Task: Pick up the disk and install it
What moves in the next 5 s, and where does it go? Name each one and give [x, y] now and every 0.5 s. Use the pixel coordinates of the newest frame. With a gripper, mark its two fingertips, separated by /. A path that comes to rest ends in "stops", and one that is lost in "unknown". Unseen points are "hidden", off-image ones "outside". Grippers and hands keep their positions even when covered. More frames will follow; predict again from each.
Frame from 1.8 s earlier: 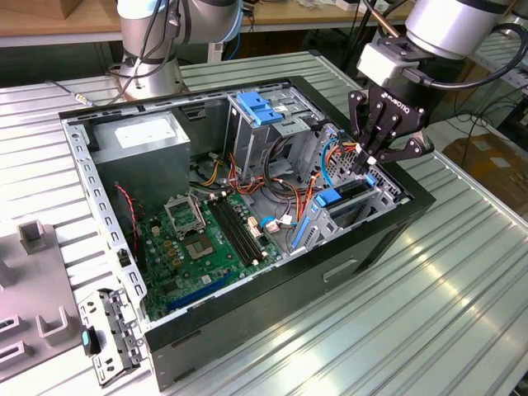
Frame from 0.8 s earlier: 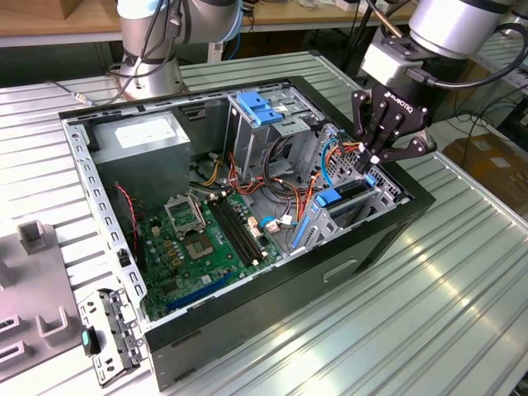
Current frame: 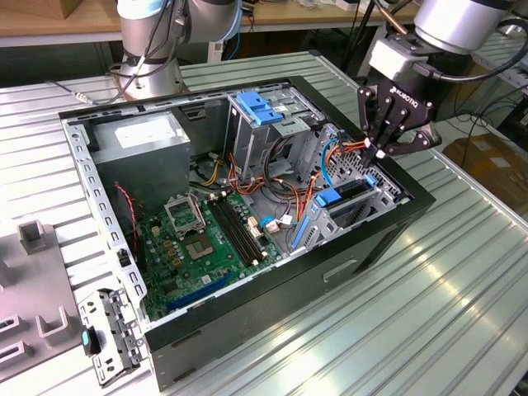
gripper: [368, 162]/[368, 163] [366, 156]/[367, 157] [365, 154]/[365, 155] [366, 155]/[367, 155] [368, 152]/[369, 152] [369, 152]/[369, 152] [369, 150]/[374, 153] [371, 147]/[380, 152] [375, 144]/[384, 148] [376, 142]/[386, 147] [375, 142]/[389, 147]

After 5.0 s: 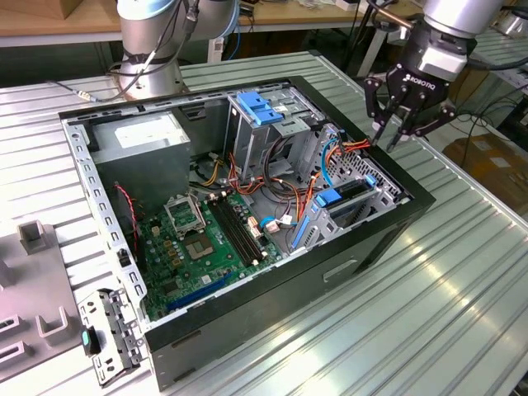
gripper: [375, 142]/[389, 147] [376, 142]/[390, 147] [376, 142]/[389, 146] [372, 140]/[386, 144] [369, 140]/[383, 143] [367, 143]/[380, 145] [362, 139]/[375, 142] [364, 140]/[377, 142] [364, 140]/[376, 142] [370, 137]/[374, 138] [367, 139]/[371, 140]

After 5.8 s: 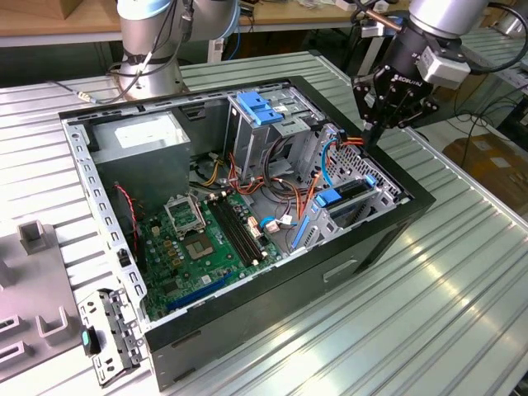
black SATA power connector with coloured wires: [368, 143] [367, 143] [366, 144] [364, 145] [363, 146] [361, 147] [359, 148] [357, 149] [354, 151] [351, 152] [348, 153]
gripper: [366, 139]/[371, 140] [365, 140]/[369, 141] [364, 140]/[368, 141] [364, 140]/[368, 142] [362, 141]/[366, 143] [362, 142]/[366, 144] [359, 143]/[363, 145] [358, 144]/[362, 146] [353, 147]/[357, 149] [353, 148]/[356, 151] [350, 150]/[353, 153]

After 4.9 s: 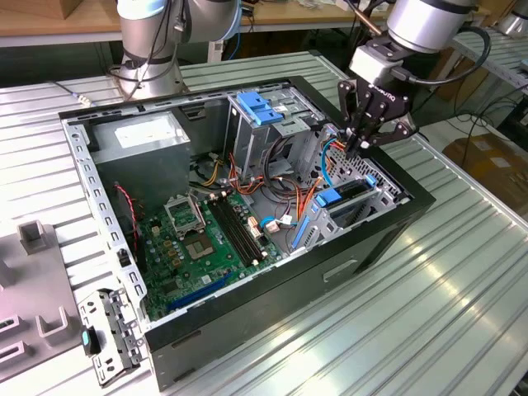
black SATA power connector with coloured wires: [349, 153] [348, 154] [351, 159] [353, 165] [354, 168] [355, 172] [355, 175] stops
gripper: [352, 149]/[355, 152] [348, 152]/[352, 154] [355, 158]/[358, 161] [355, 164]/[358, 167] [355, 168]/[358, 171] [358, 173]/[362, 176] [358, 174]/[361, 177] stops

